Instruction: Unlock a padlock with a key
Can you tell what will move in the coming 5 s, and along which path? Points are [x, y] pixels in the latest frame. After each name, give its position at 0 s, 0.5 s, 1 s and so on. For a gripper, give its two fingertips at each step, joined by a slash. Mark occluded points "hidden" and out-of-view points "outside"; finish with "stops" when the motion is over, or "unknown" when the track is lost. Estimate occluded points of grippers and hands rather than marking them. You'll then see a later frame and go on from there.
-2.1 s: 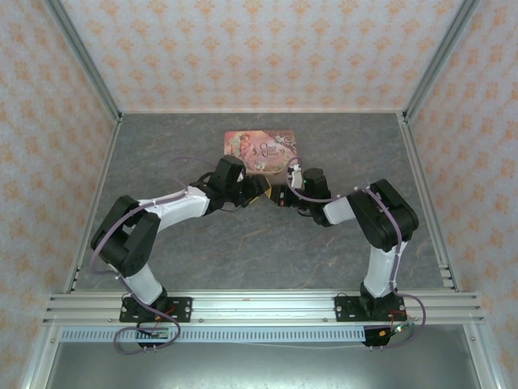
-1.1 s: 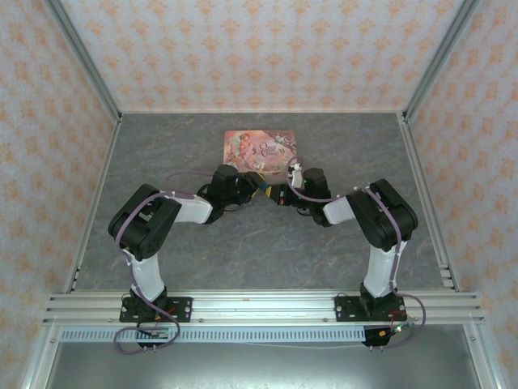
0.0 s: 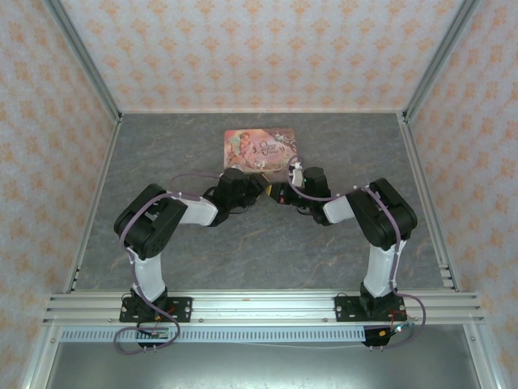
robot's right gripper: [264, 192]/[264, 192] [264, 191]/[264, 191] [264, 191]/[264, 191] [264, 191]/[264, 191] [265, 189]/[265, 189] [265, 188]/[268, 188] [272, 184]/[282, 179] [274, 197]/[282, 183] [269, 197]/[274, 184] [266, 190]/[270, 180] [266, 193]/[274, 177]

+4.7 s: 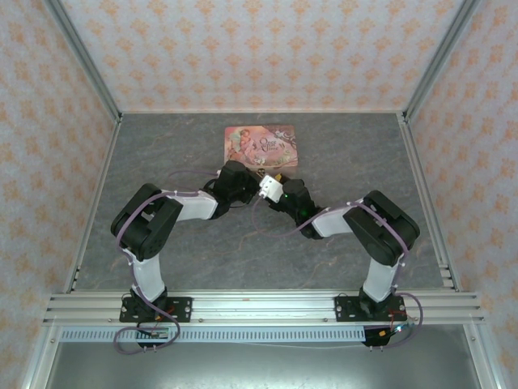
robot's left gripper: [266, 181]/[266, 181] [267, 182]/[267, 182] [267, 182]/[267, 182] [267, 182]/[267, 182] [267, 182]/[267, 182] [266, 181]/[266, 181] [266, 181]/[266, 181] [265, 182]/[267, 179] [248, 182]/[254, 174] [214, 170]/[229, 156] [220, 153]/[238, 142]
robot's right gripper: [265, 190]/[270, 179] [269, 198]/[275, 181] [265, 192]/[271, 178] [264, 189]/[267, 181] [265, 186]/[265, 186] [264, 185]/[264, 185] [264, 185]/[264, 185] [264, 185]/[264, 185] [266, 185]/[266, 185] [272, 185]/[272, 185] [276, 182]/[286, 182]

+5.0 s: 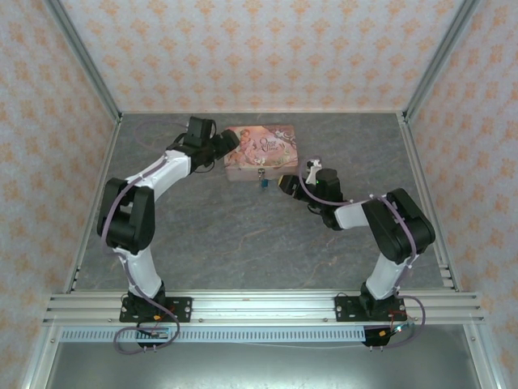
pink illustrated box: [261, 152] [261, 152] [259, 156] [259, 156] [258, 156] [257, 156] [255, 156] [253, 158] [247, 161] [243, 163] [242, 163]
small blue padlock: [264, 182] [264, 182] [260, 186] [259, 186] [260, 185] [261, 185] [263, 184] [268, 184] [270, 180] [274, 174] [280, 172]
small silver key: [265, 189] [264, 189] [257, 192] [258, 192] [260, 192] [261, 192] [264, 192] [267, 192] [269, 188] [271, 182] [278, 179]
robot's left gripper: [220, 153]/[239, 142] [226, 162]/[242, 153] [226, 168]/[241, 159] [226, 168]/[241, 159] [226, 168]/[241, 159] [224, 168]/[240, 159] [225, 177]/[241, 167] [231, 184]/[246, 174] [235, 194]/[251, 184] [235, 195]/[250, 185] [224, 199]/[244, 187]
robot's right gripper: [276, 182]/[286, 182] [268, 181]/[277, 178] [258, 181]/[266, 178] [253, 184]/[261, 181] [254, 183]/[258, 181] [258, 181]/[258, 181] [260, 181]/[260, 181] [266, 181]/[266, 181] [270, 176]/[270, 176] [271, 169]/[271, 169] [279, 169]/[279, 169]

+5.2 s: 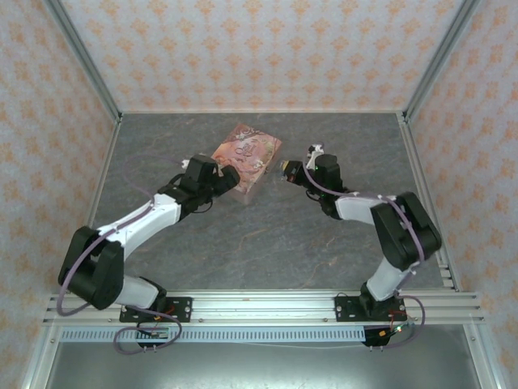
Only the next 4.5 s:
small blue padlock: [282, 172] [300, 206] [304, 224] stops
small silver key: [281, 179] [301, 214] [306, 231] stops
robot's left gripper: [214, 189]/[237, 177] [197, 165]/[223, 156] [194, 163]/[221, 153] [174, 158]/[203, 148] [146, 172]/[177, 162] [138, 189]/[168, 179] [149, 186]/[178, 181] [156, 182]/[184, 180] stops
robot's right gripper: [282, 166]/[282, 166] [296, 204]/[296, 204] [297, 216]/[301, 216] [308, 192]/[322, 189] [352, 177]/[381, 180] [348, 180]/[375, 182] [340, 179]/[366, 177] stops

